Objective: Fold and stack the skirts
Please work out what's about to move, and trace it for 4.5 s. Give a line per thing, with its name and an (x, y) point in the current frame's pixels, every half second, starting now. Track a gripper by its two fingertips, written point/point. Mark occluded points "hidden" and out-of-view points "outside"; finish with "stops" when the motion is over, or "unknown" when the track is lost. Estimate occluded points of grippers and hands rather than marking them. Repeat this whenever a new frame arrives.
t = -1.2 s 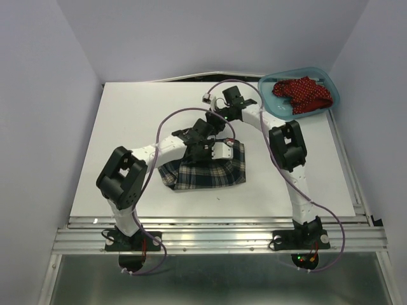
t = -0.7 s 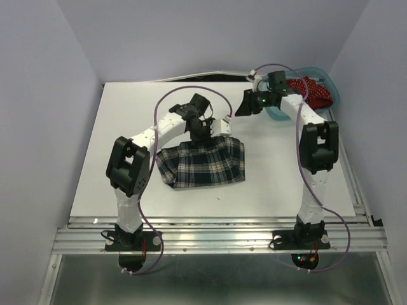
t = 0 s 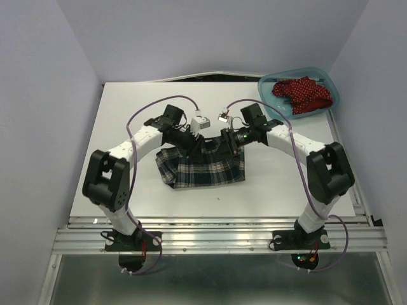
dark plaid skirt: (203, 164) (201, 154) (200, 145) (201, 145) (181, 141) (138, 132) (120, 131) (118, 130) stops
robot's left gripper: (200, 157)/(204, 160) (195, 144)/(199, 145) (176, 113)/(183, 124) (197, 125)/(195, 143) (195, 131)/(196, 146) (124, 128)/(138, 134) (104, 125)/(120, 128) (105, 106)/(123, 112) (131, 85)/(154, 98) (143, 137)/(161, 147)
robot's right gripper: (213, 160)/(215, 160) (211, 150)/(215, 150) (211, 123)/(220, 118) (230, 130)/(242, 123) (241, 132)/(255, 125) (242, 133)/(255, 126) (242, 132)/(255, 125) (241, 119)/(255, 112) (268, 110)/(288, 105) (268, 147)/(287, 144)

